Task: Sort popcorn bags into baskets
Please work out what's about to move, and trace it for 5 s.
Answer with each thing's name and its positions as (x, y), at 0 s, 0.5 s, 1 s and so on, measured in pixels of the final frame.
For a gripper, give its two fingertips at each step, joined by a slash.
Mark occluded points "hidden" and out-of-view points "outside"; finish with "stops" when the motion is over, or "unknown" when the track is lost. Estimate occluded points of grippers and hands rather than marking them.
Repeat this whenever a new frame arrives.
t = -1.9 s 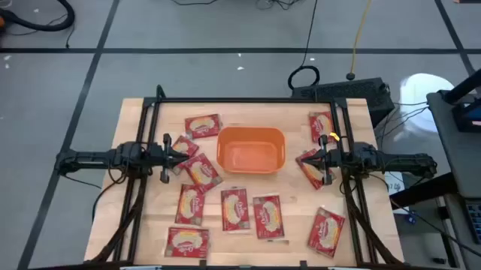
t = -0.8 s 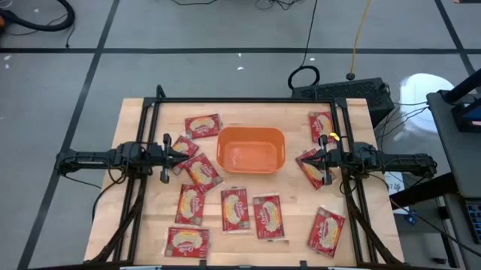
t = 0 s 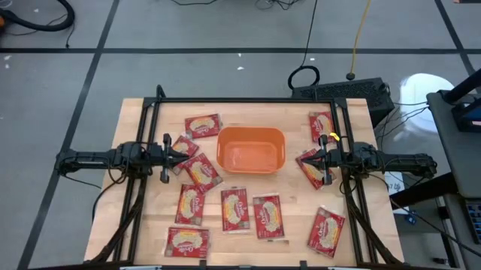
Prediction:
robot's left gripper: (190, 157)/(190, 159) (190, 157)/(190, 159) (190, 157)/(190, 159) (190, 156)/(189, 158) (189, 156)/(189, 158) (185, 152)/(185, 153) (170, 135)/(170, 137) (172, 128)/(172, 130) (191, 142)/(191, 144) (191, 137)/(192, 139) (192, 136)/(192, 138)
robot's right gripper: (302, 161)/(302, 161) (302, 161)/(302, 161) (302, 161)/(302, 161) (302, 161)/(302, 161) (302, 161)/(302, 161) (304, 158)/(304, 158) (305, 157)/(305, 157) (303, 159)/(303, 159) (302, 153)/(302, 153) (307, 127)/(307, 127) (285, 127)/(285, 127)

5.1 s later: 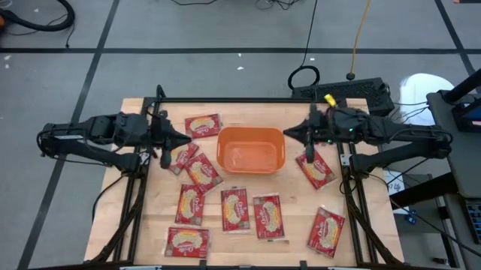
red popcorn bag: (201, 173) (201, 173) (201, 173) (201, 173) (201, 173) (204, 170) (203, 177) (203, 184) (202, 186) (203, 186) (204, 180)
robot's left gripper: (192, 139)/(192, 141) (188, 161)/(189, 163) (189, 167)/(189, 176) (189, 167)/(188, 177) (191, 170)/(190, 176) (192, 173)/(191, 173) (196, 174)/(196, 174) (192, 169)/(192, 169) (205, 190)/(203, 198) (212, 196)/(210, 207) (212, 190)/(211, 194)
robot's right gripper: (283, 134)/(283, 134) (279, 152)/(279, 152) (279, 164)/(279, 164) (279, 166)/(279, 166) (278, 161)/(278, 161) (278, 161)/(278, 161) (274, 165)/(274, 164) (266, 176)/(266, 176) stops

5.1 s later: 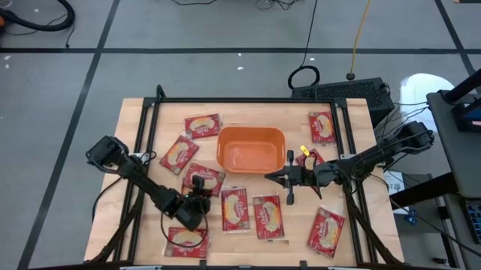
red popcorn bag: (204, 179) (204, 181) (209, 183) (218, 180) (226, 180) (232, 182) (237, 176) (243, 164) (247, 150) (251, 156) (254, 157)
robot's left gripper: (212, 190)/(212, 193) (211, 191)/(211, 191) (209, 188)/(209, 188) (211, 184)/(211, 184) (218, 186)/(218, 186) (221, 186)/(221, 186) (222, 184)/(222, 187) (216, 162)/(219, 175) (216, 147)/(220, 159) (216, 138)/(220, 148) (219, 139)/(223, 150)
robot's right gripper: (264, 175)/(264, 175) (263, 179)/(263, 179) (246, 193)/(246, 188) (234, 185)/(235, 176) (232, 180)/(233, 168) (234, 182)/(233, 175) (234, 180)/(234, 178) (247, 164)/(247, 162) (253, 151)/(254, 149) (256, 158)/(256, 157) (260, 160)/(259, 159)

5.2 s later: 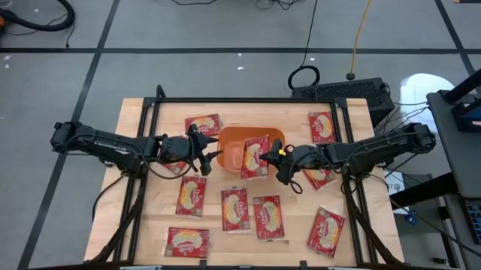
red popcorn bag: (256, 157) (257, 151) (265, 150) (267, 151) (268, 151) (268, 149) (265, 156) (255, 155) stops
robot's right gripper: (260, 158)/(259, 157) (261, 152)/(260, 152) (268, 151)/(267, 150) (270, 153)/(269, 152) (270, 150)/(269, 149) (270, 151)/(268, 149) (270, 149)/(266, 146) (272, 142)/(269, 138) (262, 137)/(263, 133) (245, 143)/(245, 143) (252, 155)/(252, 154)

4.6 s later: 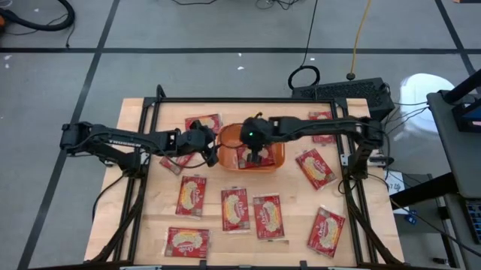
robot's left gripper: (218, 135)/(222, 145) (217, 143)/(221, 153) (218, 144)/(222, 154) (220, 144)/(224, 153) (220, 145)/(224, 154) (221, 144)/(225, 154) stops
robot's right gripper: (246, 146)/(246, 146) (255, 156)/(255, 156) (256, 156)/(256, 156) (246, 154)/(246, 154) (252, 148)/(253, 146) (263, 150)/(265, 143) (263, 150)/(267, 143) (263, 152)/(266, 145) (258, 146)/(258, 146) (265, 148)/(266, 146) (261, 154)/(264, 149)

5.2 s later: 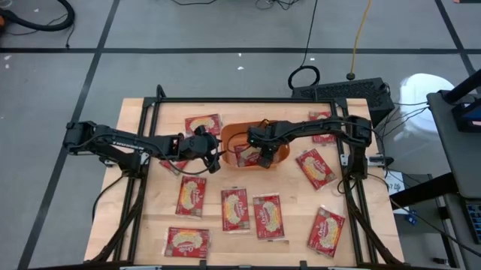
red popcorn bag: (316, 169) (316, 169) (316, 169) (316, 169) (316, 168) (319, 165) (316, 167) (314, 169) (301, 181) (298, 185) (298, 185)
robot's right gripper: (265, 154)/(267, 150) (264, 149)/(266, 145) (290, 158)/(293, 153) (302, 179)/(306, 173) (304, 172)/(309, 165) (307, 168)/(307, 168) (294, 181)/(294, 181) (317, 175)/(317, 175) (296, 189)/(296, 189) (305, 210)/(308, 207) (304, 208)/(309, 205)

